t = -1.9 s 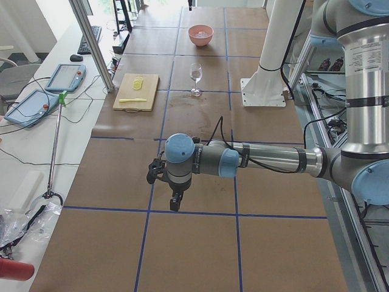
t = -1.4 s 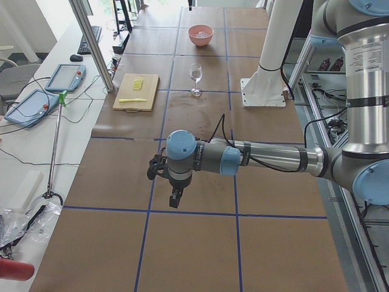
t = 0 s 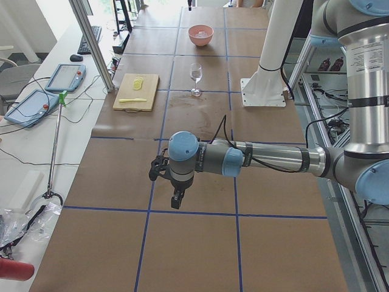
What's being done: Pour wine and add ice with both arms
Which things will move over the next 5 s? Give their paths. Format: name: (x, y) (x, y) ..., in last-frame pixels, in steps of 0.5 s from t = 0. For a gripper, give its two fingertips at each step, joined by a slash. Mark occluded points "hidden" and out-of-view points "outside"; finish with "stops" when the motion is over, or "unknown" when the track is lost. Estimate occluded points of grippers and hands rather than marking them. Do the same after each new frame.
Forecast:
robot's left gripper: (178, 205)/(185, 185) (173, 203)/(181, 183) (167, 197)/(177, 178) (168, 173)/(177, 156) (179, 151)/(187, 136) (185, 145)/(193, 131) (190, 144)/(196, 131) (195, 143)/(199, 130) (196, 148)/(199, 134) (198, 150)/(201, 136) (197, 154)/(200, 141)

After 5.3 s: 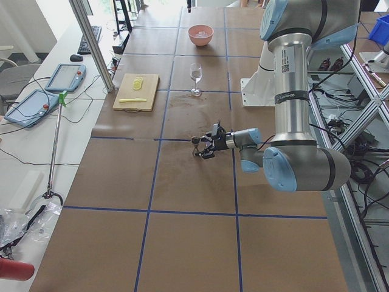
robot's left gripper: (195, 154)/(198, 141) (192, 155)/(195, 142) (191, 153)/(193, 143) stops

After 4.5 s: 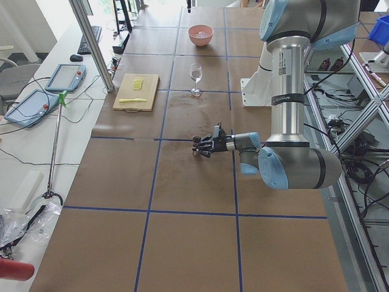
steel jigger: (196, 146) (196, 146) (196, 145) (196, 144) (195, 133) (194, 120) (192, 108) (190, 97) (189, 80) (190, 75) (192, 72)
robot's left gripper: (192, 150)/(193, 146) (193, 149)/(193, 145) (193, 149)/(193, 145) (192, 148)/(193, 145) (191, 137)/(192, 134) (190, 122)/(191, 119) (187, 111)/(189, 108) (185, 96)/(186, 94) (185, 83)/(186, 80) (187, 76)/(188, 75) (187, 75)/(189, 74)

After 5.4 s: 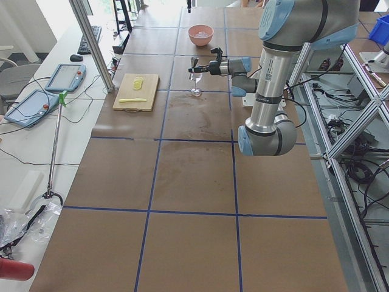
steel jigger: (193, 69) (194, 68) (193, 68) (192, 68) (191, 68) (191, 67) (191, 66) (190, 71) (188, 77) (189, 92) (189, 106)
robot's left gripper: (189, 71)/(190, 71) (190, 72)/(192, 72) (189, 70)/(191, 71) (188, 70)/(189, 72) (186, 70)/(187, 72) (185, 68)/(187, 71) (186, 68)/(187, 72) (185, 67)/(185, 70) (184, 77)/(185, 80) (184, 93)/(185, 95) (184, 112)/(186, 113)

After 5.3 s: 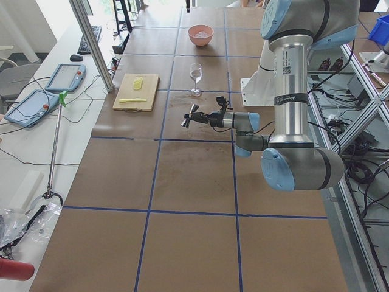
steel jigger: (190, 116) (191, 116) (191, 121) (192, 128) (193, 136) (194, 145) (196, 147) (198, 147) (200, 147) (201, 147) (203, 147)
robot's left gripper: (184, 116)/(186, 118) (186, 118)/(187, 117) (186, 120)/(187, 118) (187, 132)/(188, 129) (188, 144)/(190, 141) (190, 150)/(191, 147) (193, 150)/(195, 147) (194, 150)/(196, 147) (196, 150)/(198, 147) (199, 150)/(200, 147) (201, 150)/(202, 146)

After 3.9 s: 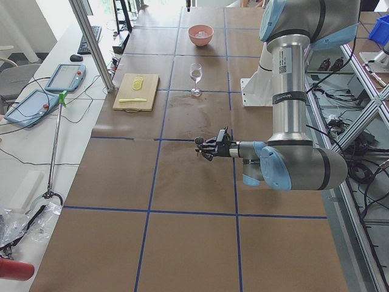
robot's left gripper: (196, 150)/(197, 147) (199, 150)/(200, 147) (201, 150)/(202, 146) (201, 150)/(203, 146) (202, 154)/(208, 142) (207, 158)/(214, 145) (211, 172)/(220, 160) (205, 188)/(216, 176) (196, 190)/(206, 176) (191, 187)/(198, 170) (194, 188)/(201, 171)
robot's right gripper: (189, 14)/(188, 9) (189, 13)/(188, 9) (190, 13)/(189, 9) (190, 13)/(189, 9) (190, 13)/(189, 9) (190, 13)/(189, 9) (191, 16)/(190, 12) (193, 22)/(192, 19) (199, 30)/(198, 26) (203, 32)/(202, 27) (198, 35)/(197, 30)

